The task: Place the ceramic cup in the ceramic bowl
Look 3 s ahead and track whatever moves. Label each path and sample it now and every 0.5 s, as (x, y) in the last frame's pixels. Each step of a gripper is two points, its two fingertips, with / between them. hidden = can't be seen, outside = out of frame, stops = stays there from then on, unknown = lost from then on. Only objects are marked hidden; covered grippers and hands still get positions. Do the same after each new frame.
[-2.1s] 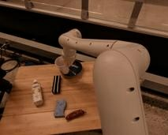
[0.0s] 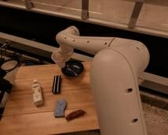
white ceramic cup: (59, 60) (63, 60) (67, 61) (69, 62) (69, 63) (69, 65) (72, 67)
robot's right gripper: (62, 61)/(67, 62) (72, 55)/(76, 58) (74, 59)/(78, 62) (72, 63)/(76, 65) (71, 64)/(76, 67) (66, 61)/(80, 69) (65, 61)/(79, 69)

